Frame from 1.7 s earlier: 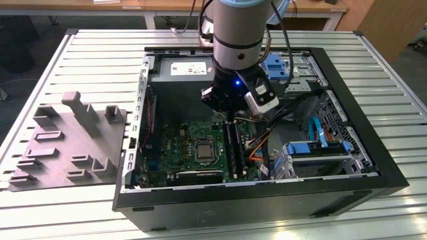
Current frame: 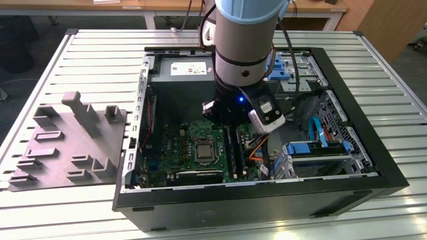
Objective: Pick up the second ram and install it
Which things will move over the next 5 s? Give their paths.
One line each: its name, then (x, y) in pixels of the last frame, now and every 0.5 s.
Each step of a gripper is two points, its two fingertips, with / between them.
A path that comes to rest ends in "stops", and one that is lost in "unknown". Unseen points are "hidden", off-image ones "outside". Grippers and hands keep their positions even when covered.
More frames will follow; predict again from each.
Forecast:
gripper: (234, 135)/(233, 135) (235, 141)/(234, 141) (236, 147)/(235, 147) (236, 150)/(236, 150) (236, 152)/(236, 153) (237, 157)/(237, 157) (237, 159)/(237, 159) stops

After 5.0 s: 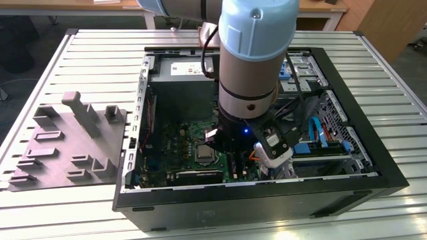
gripper: (237, 161)/(237, 161) (237, 162)/(237, 162) (237, 162)/(237, 162) (237, 163)/(236, 163) (237, 163)/(236, 163) (237, 162)/(236, 162) (238, 157)/(238, 157) (239, 153)/(239, 153) (239, 152)/(239, 152) (238, 146)/(238, 146) (237, 140)/(237, 140)

